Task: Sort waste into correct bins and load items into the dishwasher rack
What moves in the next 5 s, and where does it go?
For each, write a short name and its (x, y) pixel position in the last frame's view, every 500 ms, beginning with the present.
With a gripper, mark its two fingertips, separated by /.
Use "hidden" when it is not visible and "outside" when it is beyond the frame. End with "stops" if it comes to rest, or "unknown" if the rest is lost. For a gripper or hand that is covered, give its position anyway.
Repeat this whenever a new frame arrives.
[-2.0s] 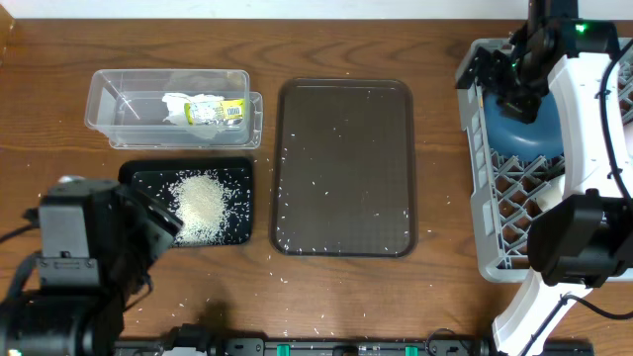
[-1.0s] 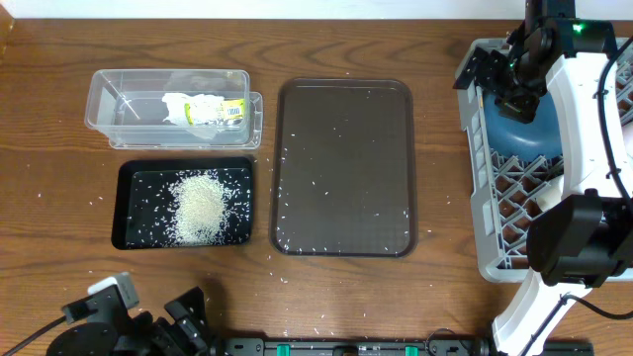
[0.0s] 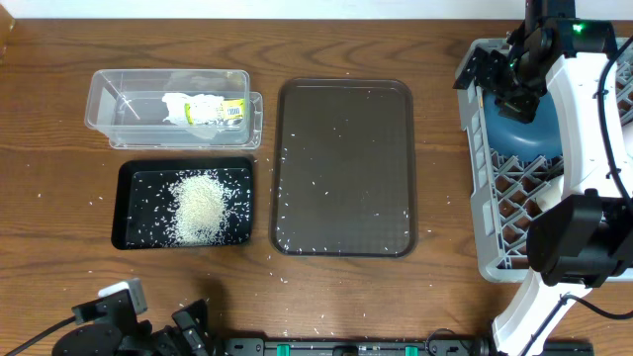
robot's left gripper: (151, 325)/(203, 305) (176, 268)/(229, 269) (200, 212)/(248, 223) (184, 197)/(234, 201) (178, 196)/(227, 197) (175, 203)/(223, 201) stops
robot's right gripper: (456, 85)/(498, 111) (456, 85)/(498, 111) (456, 85)/(498, 111) (456, 85)/(498, 111) (456, 85)/(498, 111) (456, 85)/(498, 110) (456, 85)/(498, 110) (456, 85)/(498, 110) (456, 85)/(498, 110) (436, 79)/(482, 101) (454, 65)/(515, 81)

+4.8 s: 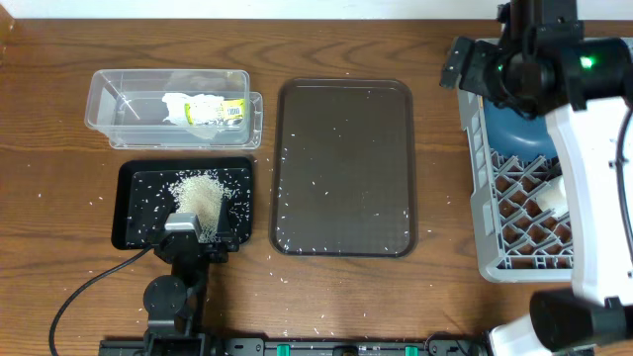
robot's right gripper: (446, 68)/(501, 86) (479, 56)/(544, 76) (479, 123)/(535, 137) (484, 183)/(533, 194) (490, 197)/(535, 208) (486, 191)/(529, 199) (484, 196)/(531, 206) stops

